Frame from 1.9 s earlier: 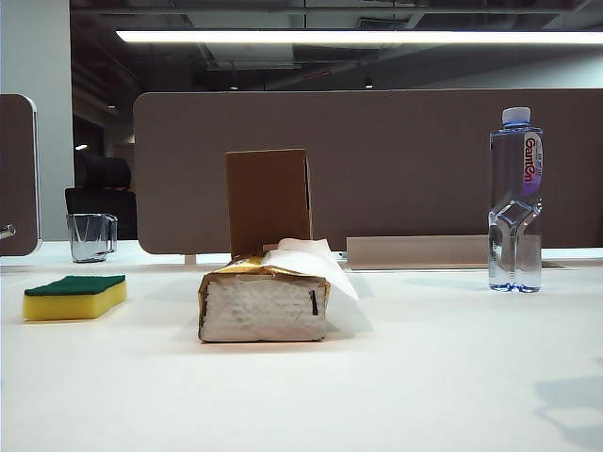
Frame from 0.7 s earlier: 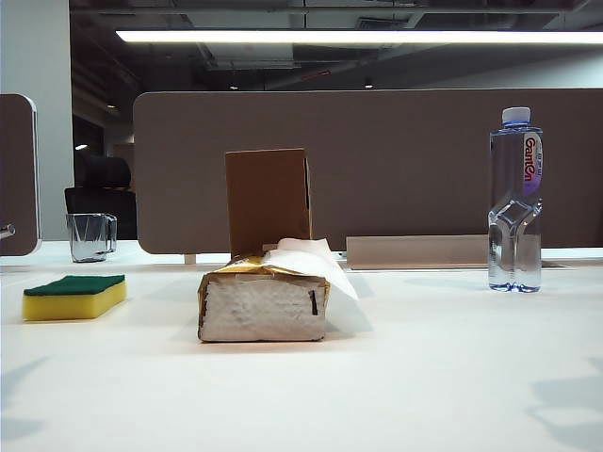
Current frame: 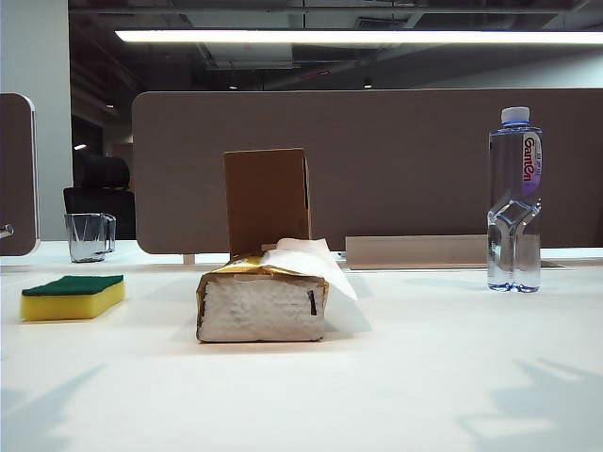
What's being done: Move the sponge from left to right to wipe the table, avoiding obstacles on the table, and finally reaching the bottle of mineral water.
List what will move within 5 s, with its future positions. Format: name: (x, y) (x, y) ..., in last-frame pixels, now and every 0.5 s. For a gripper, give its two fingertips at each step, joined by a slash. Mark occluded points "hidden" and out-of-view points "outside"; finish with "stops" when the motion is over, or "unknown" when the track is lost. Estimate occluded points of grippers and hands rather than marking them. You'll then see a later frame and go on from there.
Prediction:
robot's left gripper: outside outside/(22, 34) (11, 151)/(79, 110) (12, 217)/(82, 183) (7, 262)/(77, 225) (26, 271)/(92, 237) (28, 283)/(93, 252) (33, 302)/(97, 272) (36, 308)/(99, 280) (52, 308)/(114, 284) (55, 309)/(103, 291)

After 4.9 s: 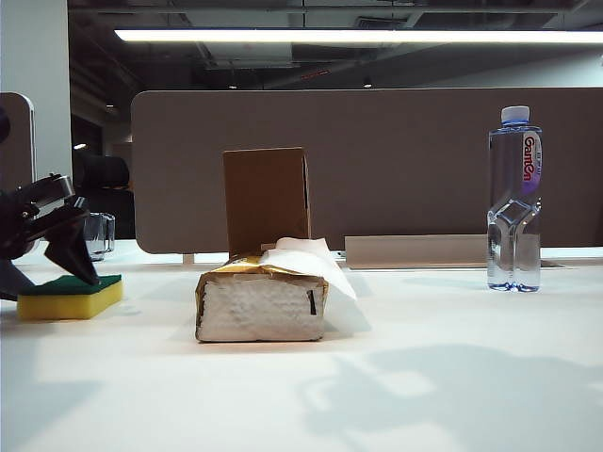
yellow and green sponge: (70, 298) (69, 297) (68, 297) (67, 298) (65, 299) (64, 301) (57, 304) (49, 308) (42, 311) (32, 316) (20, 323)
robot's left gripper: (54, 309)/(105, 290) (57, 310)/(95, 296) (66, 306)/(82, 300) (71, 306)/(74, 305) (71, 310)/(74, 309) (68, 314)/(71, 313) (63, 315)/(66, 314) (53, 317)/(56, 316) (50, 322)/(54, 320) (33, 325)/(37, 323) (20, 324)/(24, 323)

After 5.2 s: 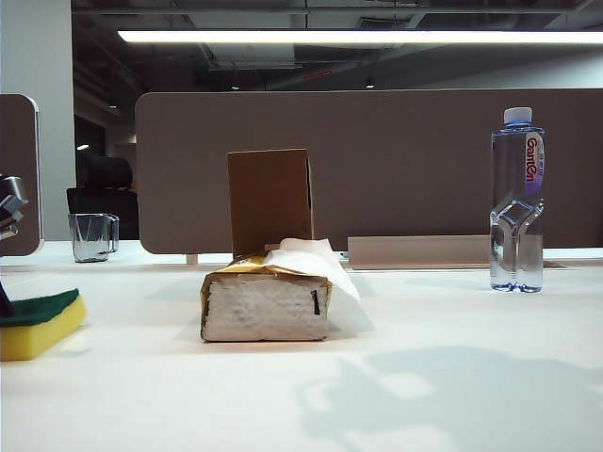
yellow and green sponge: (12, 328) (5, 337) (3, 345) (11, 356) (20, 360) (100, 368) (182, 371) (224, 371) (260, 372) (268, 371) (278, 367)
robot's left gripper: (16, 341)/(19, 340) outside outside outside (12, 348)/(16, 346) (111, 367)/(115, 365) (190, 361)/(194, 358) (259, 358)/(263, 355) (248, 363)/(271, 350) (251, 356)/(285, 333) (254, 346)/(294, 318)

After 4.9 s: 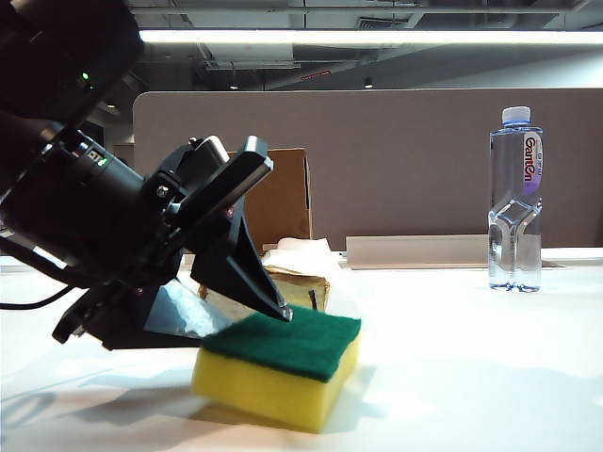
robot's left gripper: (257, 343)/(293, 318) (223, 369)/(283, 333) (237, 229)/(284, 183) (137, 91)/(182, 64) outside/(18, 54) outside outside outside outside stops
robot's right gripper: outside outside outside outside outside outside/(588, 13) (461, 14)/(525, 111) (351, 109)/(424, 176) (331, 202)/(410, 262) (312, 268)/(395, 325) (292, 287)/(364, 341)

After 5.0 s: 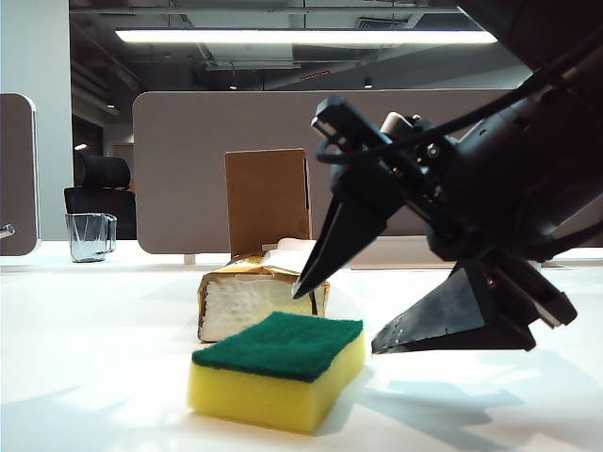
yellow and green sponge: (277, 371) (277, 371) (250, 373) (243, 375) (257, 369) (261, 367) (330, 368) (442, 365) (560, 359) hidden hidden
robot's right gripper: (291, 287)/(362, 341) (275, 315)/(340, 366) (245, 327)/(310, 377) (267, 356)/(301, 381) (291, 376)/(293, 377) (296, 379)/(298, 380) (354, 378)/(355, 379) (457, 381)/(458, 381) outside outside outside

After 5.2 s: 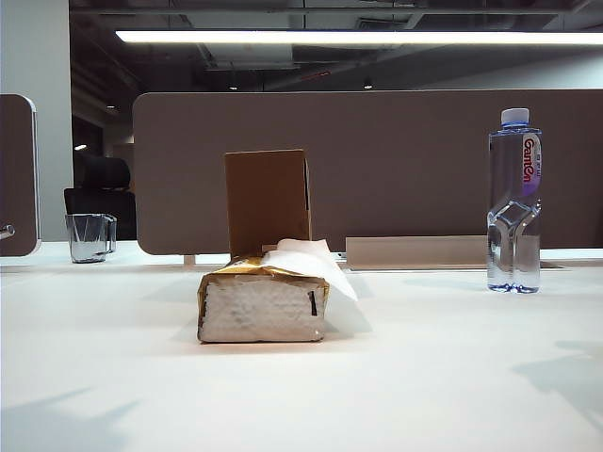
yellow and green sponge: hidden (599, 317) (589, 306) (577, 298) (567, 295) (563, 293) (572, 297) (568, 298) stops
robot's right gripper: outside outside outside (594, 323)/(595, 323) (582, 315)/(583, 315) (570, 309)/(591, 315) (581, 301)/outside (577, 294)/outside (562, 255)/outside (568, 196)/outside (595, 117)/outside

